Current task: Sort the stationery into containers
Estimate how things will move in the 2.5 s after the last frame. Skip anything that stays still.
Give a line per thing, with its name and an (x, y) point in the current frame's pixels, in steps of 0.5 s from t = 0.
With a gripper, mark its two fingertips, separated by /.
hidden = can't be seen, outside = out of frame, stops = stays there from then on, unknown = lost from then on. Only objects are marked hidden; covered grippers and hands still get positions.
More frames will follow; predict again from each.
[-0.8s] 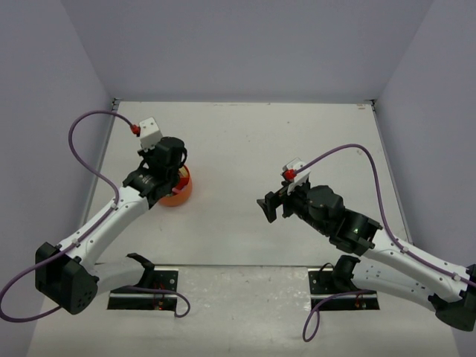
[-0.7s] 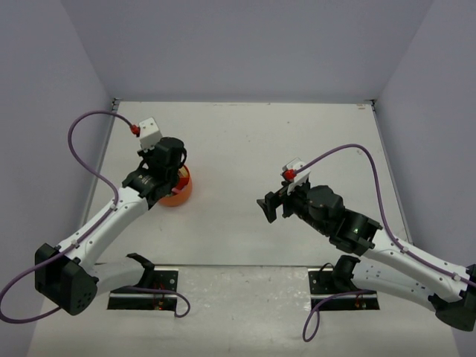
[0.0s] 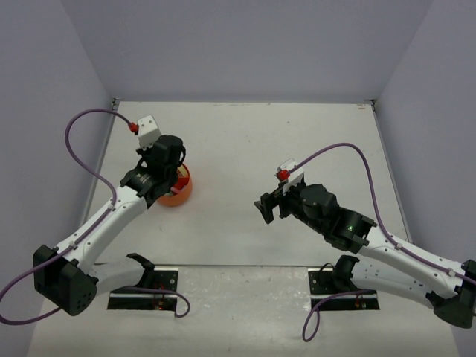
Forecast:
robot's left gripper: (157, 152)/(158, 151) (160, 158)/(161, 157) (151, 161)/(164, 155) (120, 176)/(147, 160) (107, 189)/(136, 176) (105, 189)/(133, 177)
robot's right gripper: (255, 202)/(277, 185) (256, 201)/(279, 184) (258, 200)/(281, 184) (319, 178)/(350, 180) (358, 185)/(386, 191) (360, 191)/(388, 195)

